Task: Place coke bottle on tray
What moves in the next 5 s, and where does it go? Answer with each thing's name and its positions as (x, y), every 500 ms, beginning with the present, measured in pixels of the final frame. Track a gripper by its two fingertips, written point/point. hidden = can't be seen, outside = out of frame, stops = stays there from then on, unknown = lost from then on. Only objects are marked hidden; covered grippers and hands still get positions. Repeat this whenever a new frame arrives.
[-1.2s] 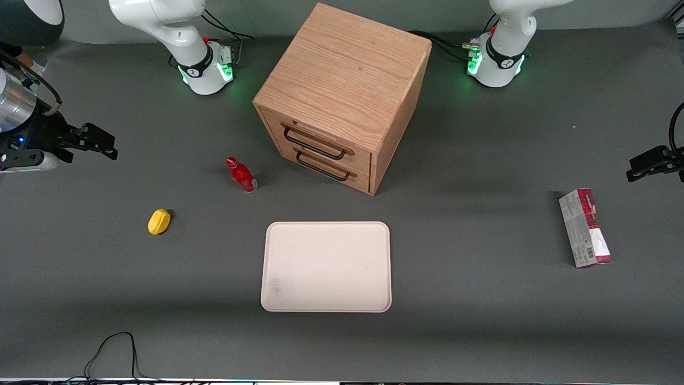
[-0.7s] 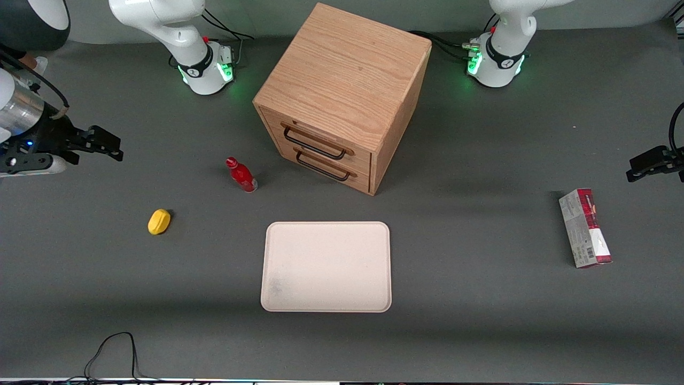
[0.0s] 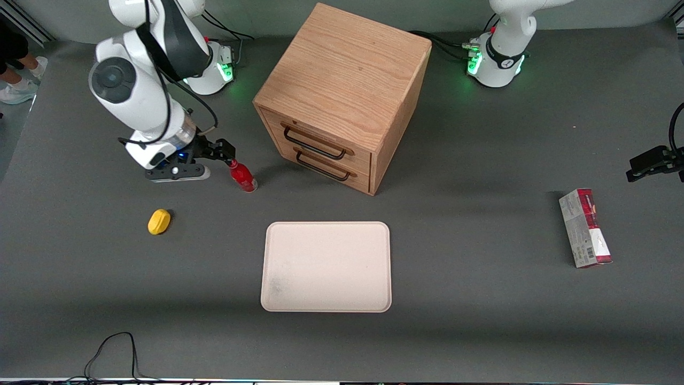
red coke bottle: (242, 174) (242, 174) (242, 174) (241, 177) (228, 199) (215, 221) (205, 243) (231, 257) (256, 272) (268, 279) (268, 278)
gripper: (194, 164)/(228, 162) (210, 169)/(240, 166) (217, 167)/(245, 164) (226, 169)/(237, 168) (215, 177)/(226, 176) (180, 191)/(193, 191) (185, 239)/(199, 239) (247, 266)/(260, 264) (261, 276)/(275, 274) (243, 282)/(277, 277) (164, 249)/(204, 246)

